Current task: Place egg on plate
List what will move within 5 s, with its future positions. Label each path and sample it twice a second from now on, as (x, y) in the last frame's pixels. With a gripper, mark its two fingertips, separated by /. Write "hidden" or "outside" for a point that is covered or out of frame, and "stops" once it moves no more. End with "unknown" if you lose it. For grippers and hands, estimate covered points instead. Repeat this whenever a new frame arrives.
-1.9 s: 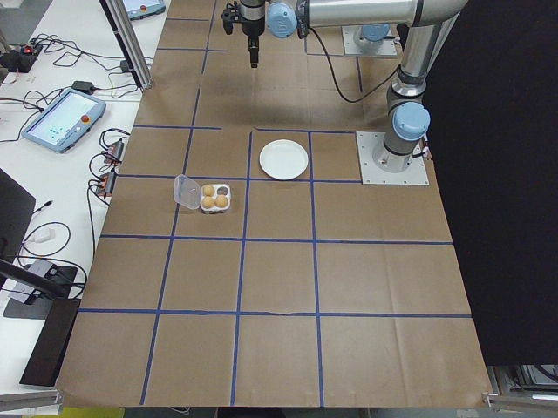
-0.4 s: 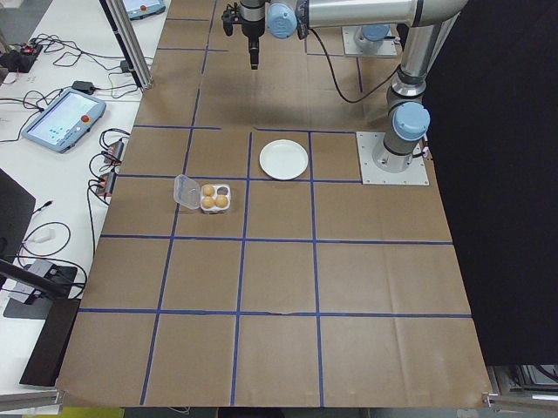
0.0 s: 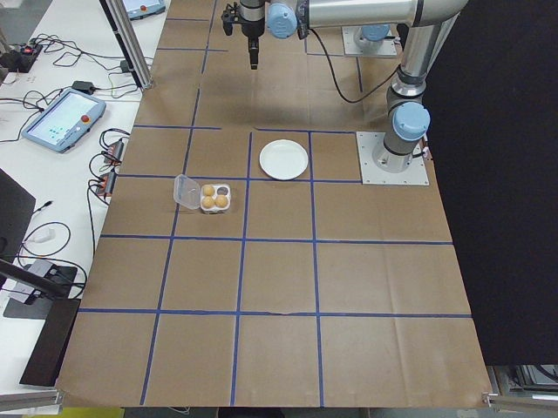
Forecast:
black two-finger gripper: (254, 70)/(254, 64) (250, 91)/(250, 84) (246, 113)/(246, 105) (247, 147)/(246, 136) (250, 187)/(248, 174) (238, 207)/(237, 192) (230, 217)/(229, 201) (228, 217)/(227, 200) (226, 216)/(226, 199) (224, 213)/(224, 199) (223, 210)/(223, 199)

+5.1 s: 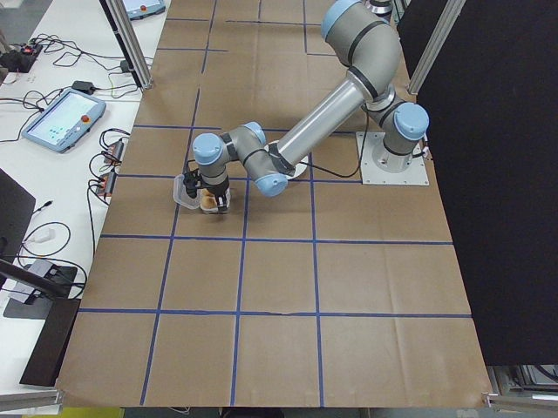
brown egg: (221, 202) (220, 201) (220, 193) (226, 180) (263, 159) (266, 156) (267, 156) (268, 156) hidden hidden hidden
black two-finger gripper: (222, 210)/(222, 199) (220, 208)/(220, 197) (221, 199)/(221, 189) (227, 186)/(227, 175) (264, 166)/(263, 155) (258, 168)/(258, 157) (247, 172)/(247, 160) (236, 176)/(237, 164) (196, 191)/(212, 182) (192, 197)/(212, 191) (192, 201)/(213, 195)

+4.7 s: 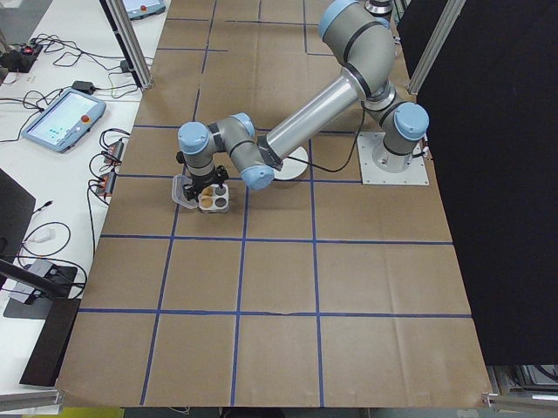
brown egg: (207, 201) (207, 201) (207, 201) (207, 201) (208, 201) (208, 203) (226, 191) (251, 174) (275, 157) (279, 153) (278, 151)
black two-finger gripper: (191, 199)/(212, 194) (193, 202)/(214, 196) (195, 204)/(216, 198) (197, 205)/(216, 199) (200, 205)/(215, 200) (201, 205)/(216, 200) (220, 194)/(233, 187) (245, 178)/(256, 169) (270, 162)/(278, 151) (255, 170)/(261, 157) (231, 182)/(234, 169)

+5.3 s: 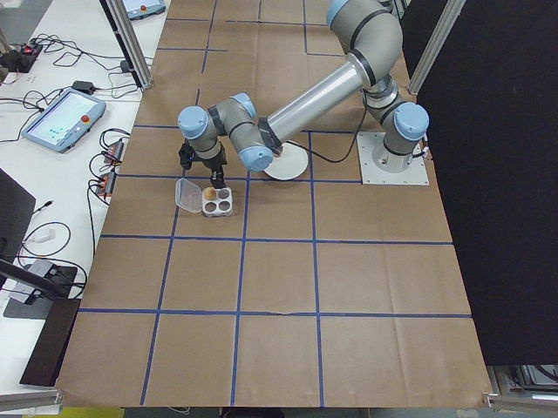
brown egg: (209, 193) (209, 193) (209, 193) (209, 193) (209, 193) (209, 194) (212, 192) (239, 173) (261, 162) (275, 163) (279, 164)
black two-finger gripper: (219, 189)/(221, 175) (215, 195)/(217, 181) (212, 200)/(214, 186) (211, 202)/(214, 187) (210, 204)/(214, 189) (209, 203)/(212, 190) (212, 198)/(215, 188) (238, 180)/(241, 169) (260, 168)/(264, 157) (277, 164)/(280, 154) (270, 140)/(272, 131)

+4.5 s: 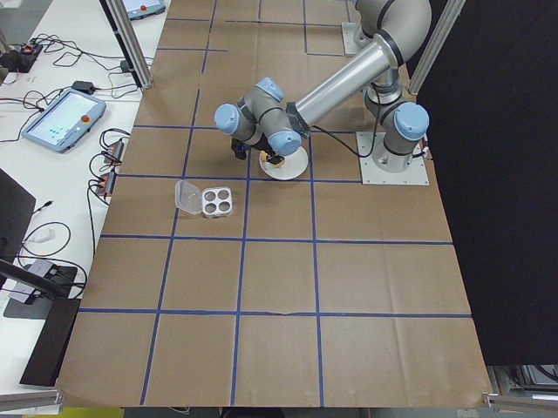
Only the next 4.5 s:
brown egg: (276, 163) (279, 164) (282, 165) (286, 166) (292, 169) stops
black two-finger gripper: (278, 164)/(281, 154) (269, 138)/(271, 130) (260, 113)/(261, 105) (252, 89)/(252, 82) (255, 85)/(255, 78) (255, 84)/(255, 77) (255, 87)/(255, 80) (256, 88)/(257, 80) stops

